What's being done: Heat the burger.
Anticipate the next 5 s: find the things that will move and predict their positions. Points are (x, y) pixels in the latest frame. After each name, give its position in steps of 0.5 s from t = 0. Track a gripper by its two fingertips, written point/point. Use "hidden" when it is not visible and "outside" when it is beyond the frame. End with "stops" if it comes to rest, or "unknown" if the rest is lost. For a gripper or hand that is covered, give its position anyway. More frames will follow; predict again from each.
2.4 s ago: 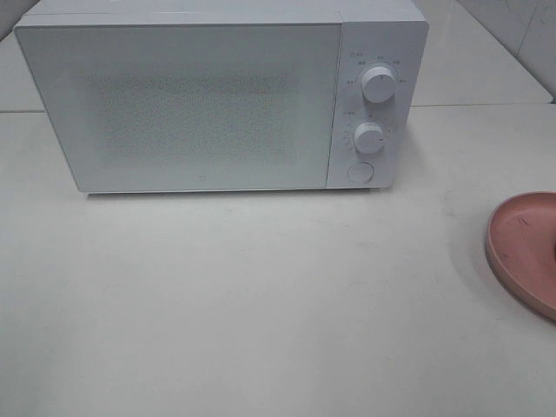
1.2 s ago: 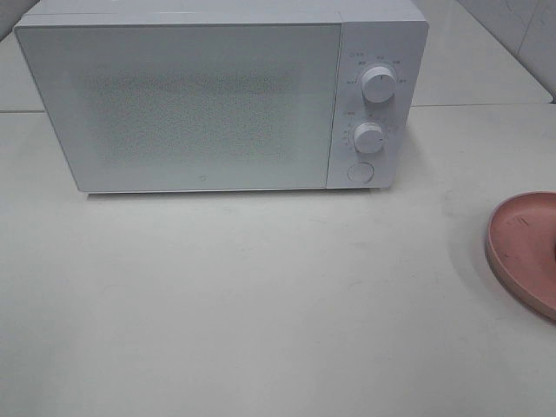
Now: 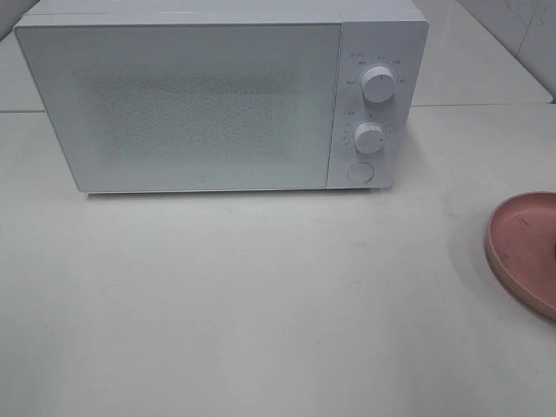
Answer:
black robot gripper: outside (532, 106)/(535, 109) (503, 112)/(509, 114) (455, 122)/(463, 122) (410, 147)/(418, 148) (381, 188)/(388, 190) (384, 193)/(391, 194) (401, 198)/(406, 193) (410, 204)/(412, 195) (394, 204)/(395, 197) (371, 190)/(372, 183)

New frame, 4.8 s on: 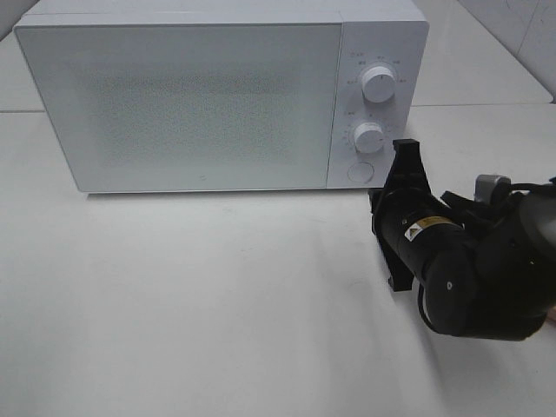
white microwave door: (189, 108) (189, 108) (189, 108) (189, 108) (189, 108) (188, 113) (161, 149) (131, 184) (124, 189) stops
black robot gripper: (373, 198)/(374, 191) (368, 178)/(369, 171) (362, 177)/(362, 171) (360, 176)/(361, 170) (359, 175)/(360, 169) (357, 174)/(358, 168) (357, 173)/(358, 167) (358, 172)/(359, 166) (359, 181)/(361, 174) (358, 201)/(361, 195) (394, 222)/(404, 217)

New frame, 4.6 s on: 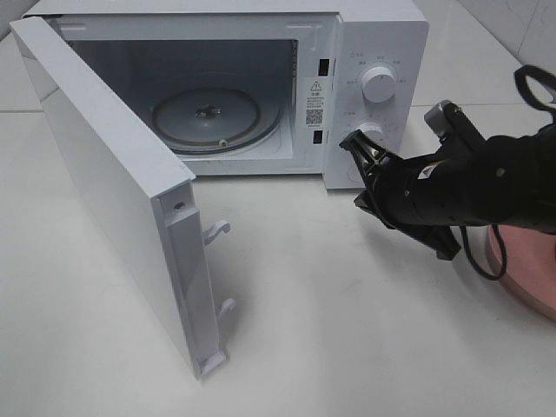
pink plate: (537, 255) (537, 255) (537, 255) (537, 255) (537, 255) (537, 255) (537, 255) (537, 255) (539, 256) (549, 258) (553, 255)
black robot gripper: (356, 204)/(361, 199) (404, 226)/(415, 222) (429, 237)/(463, 226) (454, 249)/(511, 230) (473, 260)/(547, 235) (463, 268)/(539, 248) (454, 277)/(530, 260) (467, 284)/(515, 271) (492, 277)/(504, 269) (516, 279)/(526, 270) (525, 275)/(534, 267)

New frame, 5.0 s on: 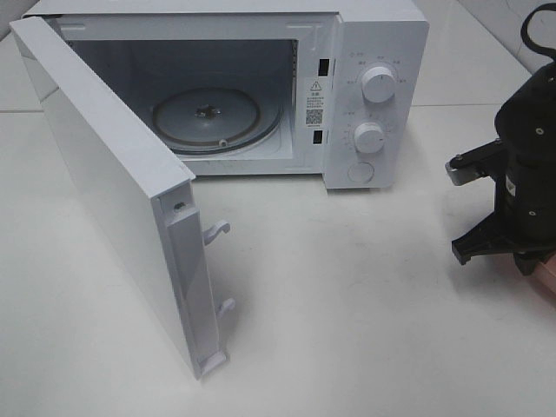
pink plate: (553, 255) (554, 255) hidden hidden hidden (522, 230) (488, 233) (455, 229) (422, 224) (387, 221) (361, 214)
burger: hidden hidden hidden hidden hidden hidden (509, 194) (466, 183) (421, 172) (379, 170) (349, 165)
black robot gripper: (525, 275)/(534, 267) (534, 279)/(542, 270) (545, 294)/(552, 283) (546, 301)/(553, 291) (538, 295)/(544, 283) (523, 291)/(526, 278) (498, 292)/(501, 279) (472, 288)/(473, 275) (445, 281)/(447, 268) (421, 275)/(423, 262) (404, 264)/(406, 251)

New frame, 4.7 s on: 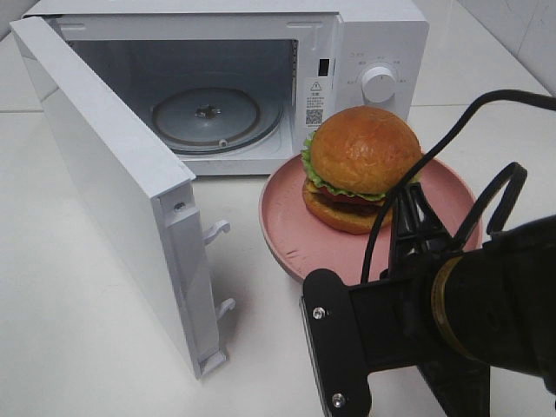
pink plate: (371, 221) (354, 210) (337, 199) (331, 204) (325, 212) (318, 196) (300, 178) (273, 175) (250, 161) (235, 150) (225, 142)
burger: (361, 170) (341, 161) (321, 151) (311, 159) (305, 168) (299, 153) (282, 133) (255, 132) (234, 121) (220, 113) (211, 108)
black robot gripper: (410, 273)/(413, 260) (399, 258)/(402, 245) (388, 242)/(391, 231) (390, 242)/(393, 231) (396, 245)/(398, 233) (391, 224)/(394, 213) (370, 202)/(373, 191) (339, 193)/(342, 182) (307, 179)/(309, 168) (284, 167)/(286, 157) (267, 157)/(270, 147)

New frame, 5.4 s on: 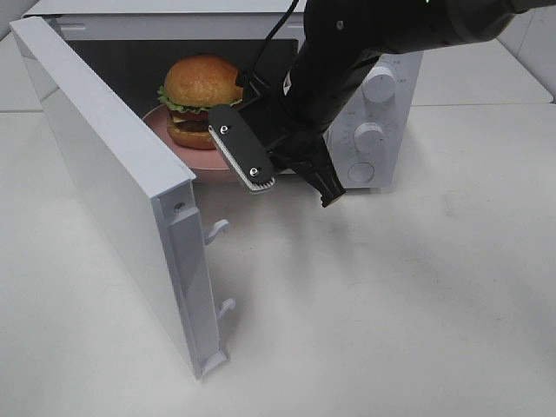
pink plate: (217, 141) (208, 129) (200, 118) (204, 117) (209, 115) (214, 114) stops
burger: (204, 102) (200, 94) (195, 83) (200, 83) (205, 82) (210, 82) stops
black robot gripper: (255, 154)/(257, 144) (241, 145)/(243, 136) (228, 136)/(231, 127) (231, 139)/(233, 127) (233, 142)/(236, 127) (235, 145)/(238, 127) (234, 162)/(242, 102) (255, 169)/(264, 83) (280, 162)/(291, 63) (315, 174)/(331, 73) (379, 207)/(440, 204)

